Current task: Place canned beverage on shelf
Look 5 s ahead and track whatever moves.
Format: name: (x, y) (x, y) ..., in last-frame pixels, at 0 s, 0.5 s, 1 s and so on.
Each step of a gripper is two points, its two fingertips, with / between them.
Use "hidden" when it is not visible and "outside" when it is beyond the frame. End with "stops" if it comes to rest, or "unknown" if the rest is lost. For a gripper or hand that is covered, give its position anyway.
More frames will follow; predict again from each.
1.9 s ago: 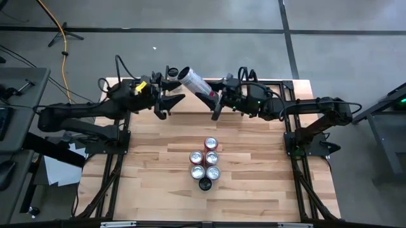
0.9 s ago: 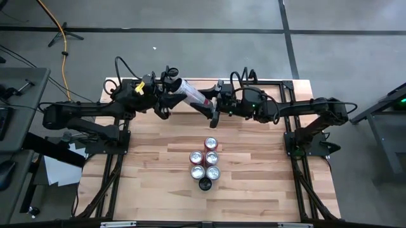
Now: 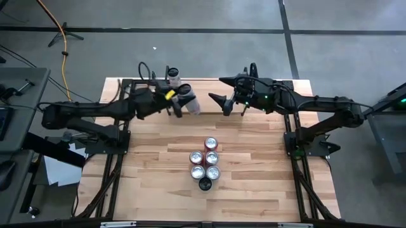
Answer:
robot's left gripper: (187, 87)/(191, 92) (185, 85)/(191, 88) (188, 87)/(195, 90) (187, 86)/(195, 91) (188, 87)/(197, 92) (186, 83)/(198, 90) (175, 75)/(184, 84) (160, 75)/(163, 86) stops
robot's right gripper: (210, 92)/(219, 79) (211, 91)/(220, 78) (211, 91)/(220, 78) (211, 92)/(220, 78) (211, 92)/(220, 79) (211, 92)/(220, 79) (211, 87)/(221, 78) (193, 90)/(204, 80) (186, 90)/(199, 81) (186, 93)/(199, 84) (184, 95)/(198, 87)

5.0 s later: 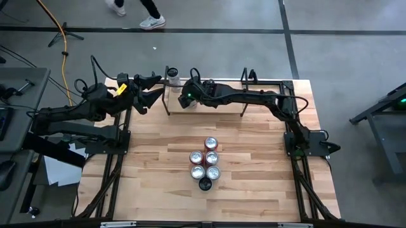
robot's right gripper: (184, 95)/(198, 87) (186, 94)/(194, 88) (187, 98)/(190, 90) (190, 94)/(191, 86) (187, 96)/(188, 88) (186, 97)/(188, 87) (192, 89)/(195, 78) (192, 93)/(197, 84) (186, 104)/(192, 94) (186, 104)/(196, 92) (183, 106)/(194, 97)

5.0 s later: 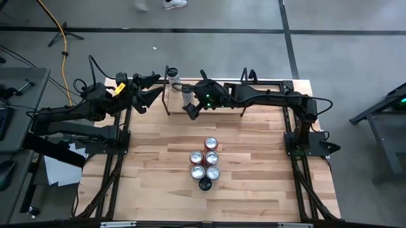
robot's right gripper: (183, 106)/(194, 97) (182, 101)/(196, 93) (177, 98)/(192, 90) (179, 91)/(194, 86) (181, 92)/(193, 87) (183, 96)/(189, 89) (181, 93)/(184, 86) (178, 95)/(181, 87) (180, 94)/(184, 86) stops

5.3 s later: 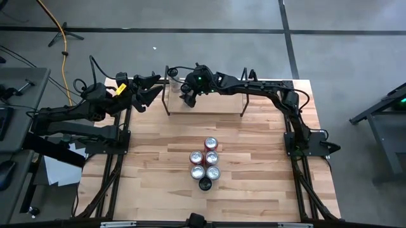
robot's right gripper: (180, 96)/(186, 84) (177, 90)/(182, 76) (189, 99)/(189, 87) (204, 111)/(201, 99) (214, 116)/(215, 104) (206, 107)/(206, 95) (192, 110)/(200, 97) (185, 101)/(199, 95) (181, 96)/(195, 90) (181, 91)/(195, 87) (183, 90)/(191, 87)

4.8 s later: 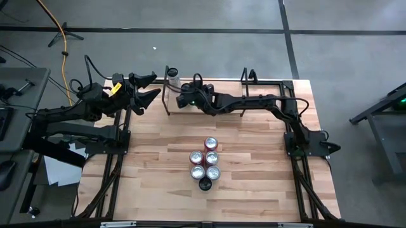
robot's right gripper: (182, 91)/(193, 87) (177, 92)/(183, 86) (178, 88)/(183, 82) (178, 87)/(184, 79) (178, 87)/(184, 80) (176, 89)/(184, 80) (178, 88)/(185, 77) (194, 81)/(203, 71) (191, 101)/(198, 88) (194, 92)/(199, 87) (192, 91)/(192, 91)

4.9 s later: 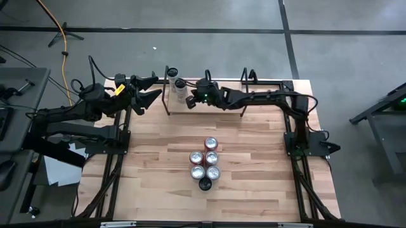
robot's right gripper: (192, 91)/(192, 91) (191, 91)/(191, 91) (187, 91)/(187, 91) (184, 90)/(184, 90) (184, 86)/(184, 86) (183, 83)/(183, 83) (208, 91)/(208, 91) (215, 101)/(215, 101) (181, 98)/(181, 98) (182, 94)/(182, 94) (179, 89)/(179, 89)

